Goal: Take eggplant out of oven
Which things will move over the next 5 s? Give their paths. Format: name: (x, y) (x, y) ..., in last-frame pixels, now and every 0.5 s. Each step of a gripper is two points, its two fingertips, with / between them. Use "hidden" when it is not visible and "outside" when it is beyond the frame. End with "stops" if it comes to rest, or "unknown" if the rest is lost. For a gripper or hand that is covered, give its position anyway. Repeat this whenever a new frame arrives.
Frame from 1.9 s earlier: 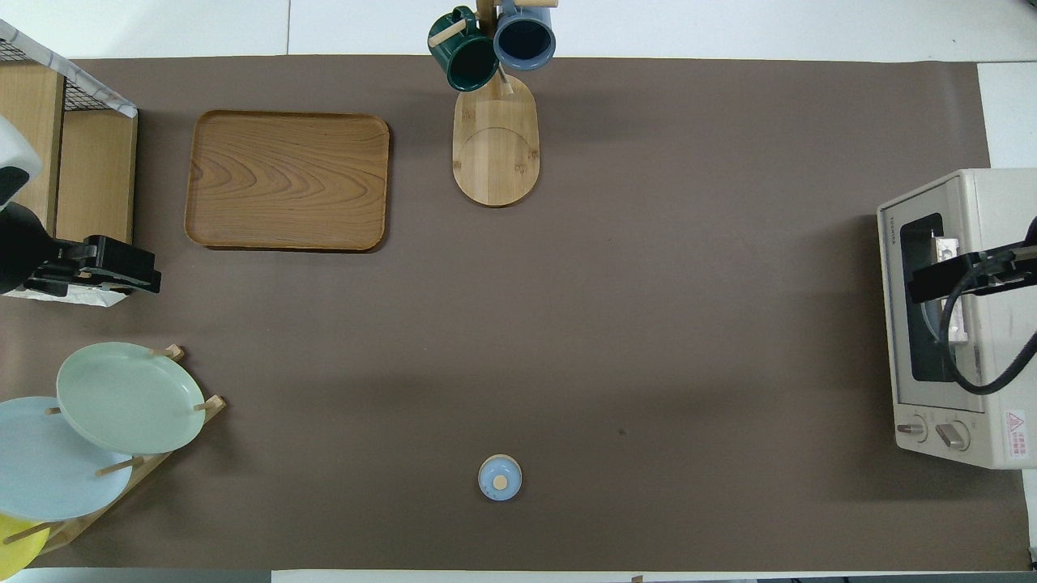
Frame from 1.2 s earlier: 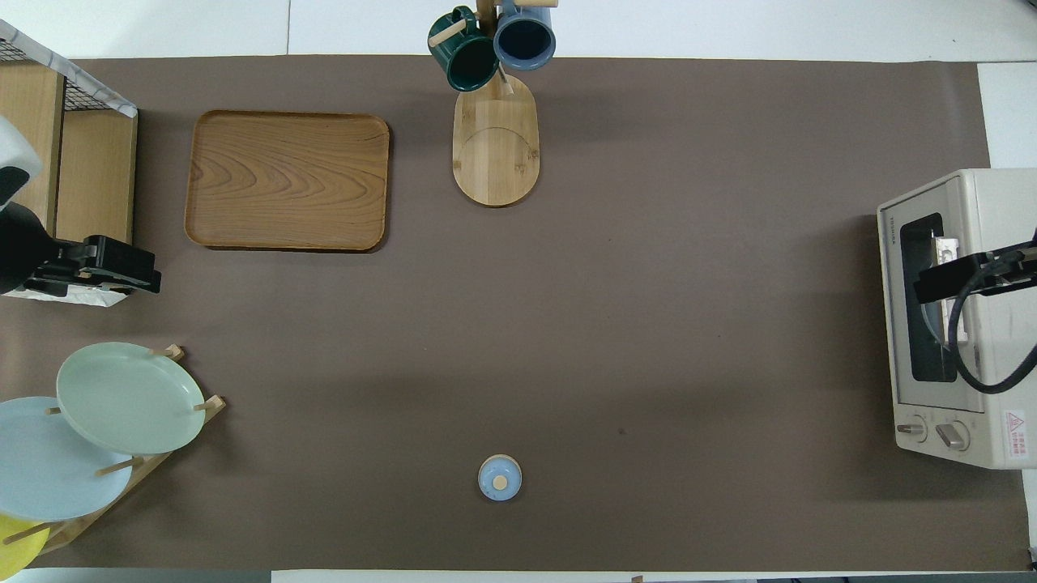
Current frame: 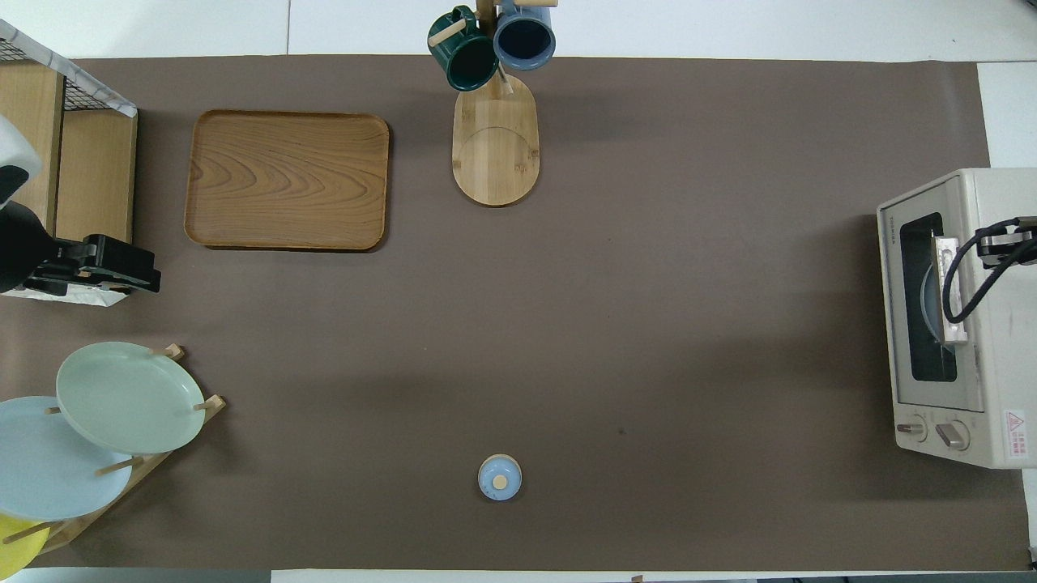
toaster oven door: (928, 298) (928, 298) (928, 298) (928, 298) (928, 298) (928, 298) (928, 298) (927, 298) (910, 296) (873, 297) (848, 301)
robot's right gripper: (992, 259)/(991, 259) (951, 255)/(950, 255) (937, 273)/(937, 273) (932, 285)/(931, 285) (927, 284)/(926, 284) (945, 277)/(944, 277) (950, 287)/(949, 287) (946, 288)/(945, 288) (908, 288)/(907, 288) (842, 288)/(842, 288) (792, 276)/(792, 276)

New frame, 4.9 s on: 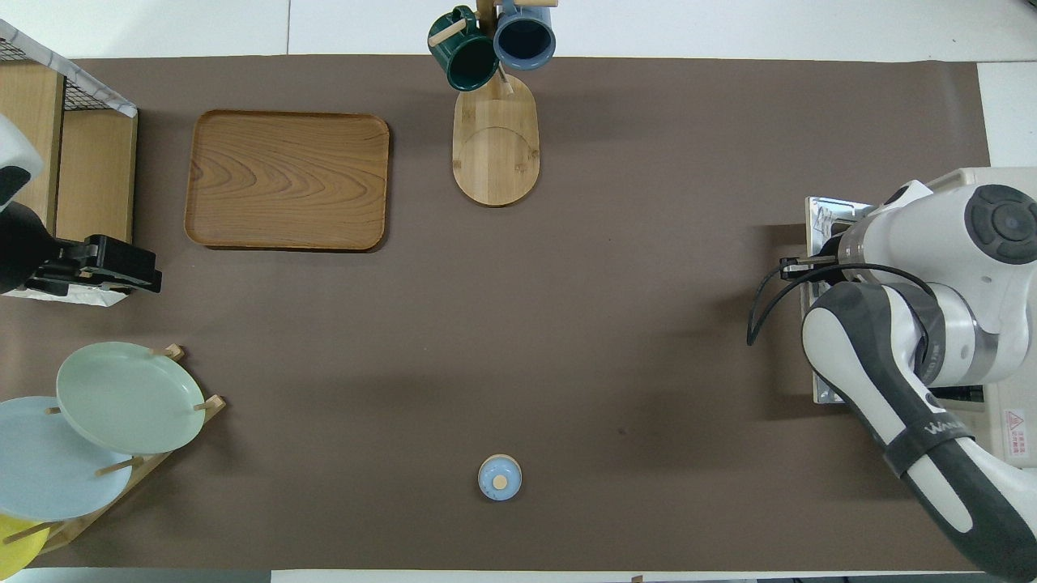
light blue plate: hidden hidden hidden hidden hidden (904, 275) (768, 275) (624, 282) (518, 307) (507, 314) (507, 314)
dark purple eggplant: hidden hidden hidden hidden hidden hidden hidden (646, 280) (538, 302) (525, 309) (525, 309)
robot's left gripper: (150, 280)/(62, 284) (150, 280)/(61, 284) (145, 280)/(57, 284) (143, 279)/(55, 284) (141, 268)/(52, 274) (132, 264)/(44, 271) (132, 264)/(44, 271) (124, 263)/(36, 271) (112, 258)/(24, 268) (105, 251)/(17, 262) (161, 257)/(75, 265)
robot's right gripper: (797, 276)/(796, 276) (776, 276)/(776, 276) (786, 246)/(785, 246) (872, 267)/(823, 268) (876, 284)/(837, 283) (845, 283)/(841, 283) (720, 262)/(718, 263) (538, 294)/(536, 294) (455, 306)/(453, 306) (468, 310)/(430, 309) (631, 246)/(629, 246)

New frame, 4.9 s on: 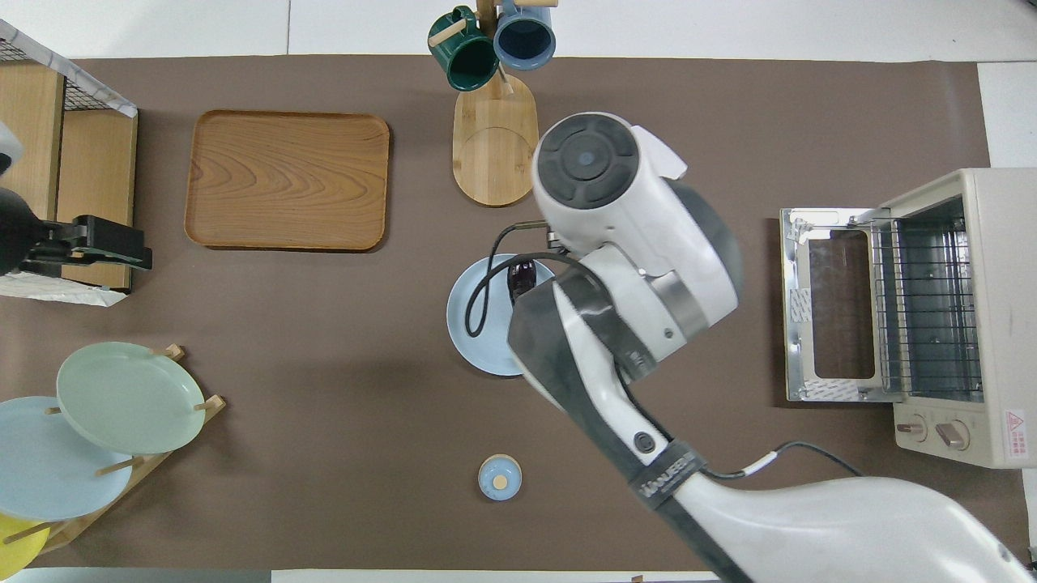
toaster oven door: (839, 304) (839, 304) (839, 304) (840, 304) (861, 300) (905, 298) (928, 298) stops
dark purple eggplant: (525, 309) (525, 309) (525, 309) (525, 309) (525, 309) (524, 309) (503, 296) (450, 260) (312, 199) (286, 183) (286, 183)
robot's left gripper: (142, 257)/(55, 265) (351, 269)/(276, 277) (508, 288)/(446, 289) (536, 288)/(478, 287) (548, 294)/(491, 293) (543, 301)/(496, 300) (524, 296)/(501, 295) (457, 244)/(433, 247) (314, 186)/(290, 188) (290, 169)/(268, 170) (291, 174)/(269, 175)
robot's right gripper: (608, 249)/(602, 249) (719, 285)/(718, 285) (761, 323)/(760, 323) (778, 321)/(778, 321) (816, 314)/(815, 314) (919, 296)/(918, 296) (948, 293)/(947, 293) (951, 257)/(903, 257) (949, 250)/(865, 252) (946, 254)/(861, 256) (1004, 258)/(914, 257)

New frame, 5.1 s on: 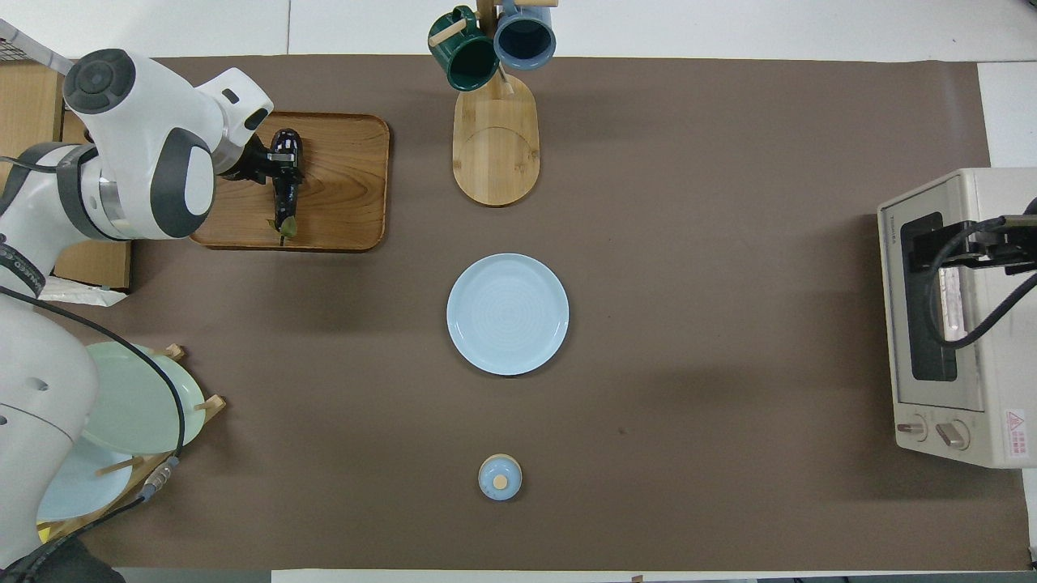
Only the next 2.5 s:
robot's left gripper: (294, 174)/(262, 175) (286, 168)/(228, 170) (194, 161)/(119, 167) (147, 235)/(62, 243) (165, 262)/(80, 268) (167, 264)/(81, 269)

